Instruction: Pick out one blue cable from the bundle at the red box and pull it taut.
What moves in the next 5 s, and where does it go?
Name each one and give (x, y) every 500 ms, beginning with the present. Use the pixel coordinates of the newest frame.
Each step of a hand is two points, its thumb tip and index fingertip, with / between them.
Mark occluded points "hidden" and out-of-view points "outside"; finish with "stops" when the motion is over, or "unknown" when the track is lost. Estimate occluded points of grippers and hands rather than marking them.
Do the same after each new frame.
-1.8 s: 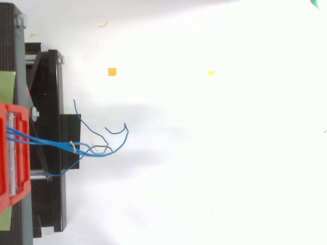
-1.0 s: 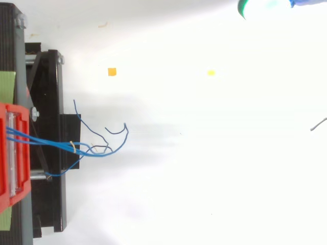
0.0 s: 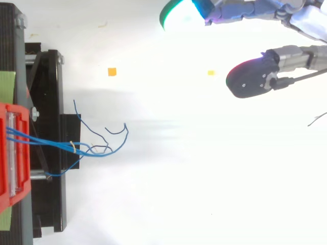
blue cable: (74, 143) (74, 143) (74, 143) (74, 143) (74, 143) (74, 143) (74, 143) (74, 143) (74, 143) (77, 145) (80, 146)
blue cable: (69, 137) (69, 137) (69, 137) (69, 137) (69, 137) (69, 137) (69, 137) (69, 137) (70, 137) (73, 139) (77, 141)
blue cable: (65, 151) (65, 151) (65, 151) (65, 151) (65, 151) (65, 151) (65, 151) (65, 151) (65, 151) (69, 154) (73, 157)
robot hand: (226, 76)/(174, 32) (200, 87)/(153, 38) (179, 97)/(136, 45) (174, 103)/(130, 52) (154, 105)/(113, 58) (131, 120)/(88, 74) (126, 138)/(81, 94) (112, 152)/(71, 116) (105, 176)/(59, 139) (104, 183)/(64, 151) (103, 187)/(72, 163)

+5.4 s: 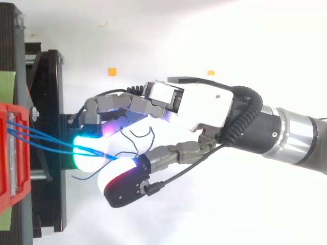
blue cable: (79, 156) (80, 159) (81, 158) (82, 158) (82, 156) (82, 157) (78, 165) (78, 160) (74, 161) stops
robot hand: (101, 185)/(86, 167) (98, 176)/(89, 173) (101, 169)/(90, 173) (94, 163)/(89, 173) (90, 163)/(85, 171) (92, 166)/(85, 168) (97, 182)/(85, 168) (99, 184)/(85, 168) (96, 167)/(82, 165) (92, 167)/(83, 164) (92, 176)/(82, 166)

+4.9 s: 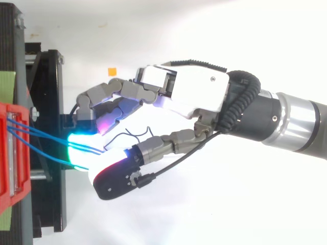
blue cable: (85, 141) (85, 143) (86, 145) (86, 146) (85, 147) (83, 148) (81, 151) (80, 152) (81, 150) (81, 148) (81, 146)
blue cable: (81, 142) (80, 144) (80, 145) (80, 147) (79, 148) (77, 149) (75, 152) (75, 154) (76, 153) (76, 151) (76, 150)
blue cable: (74, 159) (72, 161) (71, 162) (70, 163) (70, 163) (68, 162) (65, 162) (63, 161) (65, 160) (65, 159) (62, 152)
robot hand: (92, 177)/(82, 166) (90, 171)/(82, 167) (88, 166)/(82, 168) (87, 164)/(82, 169) (89, 173)/(81, 170) (90, 176)/(81, 170) (94, 184)/(82, 170) (96, 189)/(83, 170) (96, 188)/(83, 169) (95, 185)/(83, 168) (94, 183)/(84, 167)

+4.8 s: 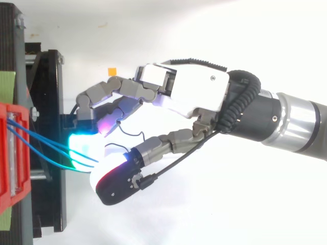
blue cable: (82, 146) (81, 146) (81, 146) (83, 145) (84, 144) (82, 143) (81, 142) (81, 141) (81, 139) stops
blue cable: (77, 150) (76, 150) (76, 150) (73, 153) (73, 152) (73, 152) (74, 152) (71, 148) stops
blue cable: (64, 158) (57, 143) (57, 137) (54, 137) (54, 137) (54, 137) (53, 136) (52, 135) (53, 138) stops
robot hand: (94, 183)/(84, 167) (93, 183)/(83, 167) (93, 183)/(83, 167) (86, 169)/(82, 168) (86, 170)/(82, 167) (93, 180)/(84, 166) (98, 185)/(85, 165) (95, 177)/(83, 163) (92, 162)/(79, 159) (86, 158)/(80, 159) (85, 160)/(80, 160)

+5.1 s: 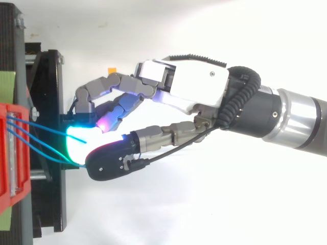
blue cable: (81, 138) (85, 140) (89, 142) (93, 144) (99, 139) (104, 134) (104, 128) (104, 128) (104, 130) (110, 134) (125, 131)
blue cable: (71, 146) (72, 148) (74, 149) (76, 150) (77, 151) (78, 152) (77, 149) (77, 148) (77, 148) (78, 151) (83, 134)
blue cable: (55, 138) (56, 138) (58, 138) (59, 137) (59, 140) (59, 142) (59, 143) (59, 143) (59, 143) (59, 144) (62, 137)
robot hand: (84, 160)/(80, 160) (92, 161)/(89, 160) (101, 162)/(99, 161) (109, 163)/(108, 161) (121, 157)/(120, 154) (129, 151)/(128, 148) (123, 148)/(119, 146) (121, 148)/(117, 147) (122, 151)/(119, 149) (130, 152)/(130, 151) (189, 135)/(184, 134)

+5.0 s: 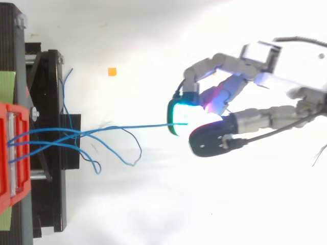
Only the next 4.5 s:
blue cable: (83, 134) (76, 139) stops
robot hand: (189, 135)/(184, 134) (197, 146)/(187, 142) (194, 153)/(185, 146) stops

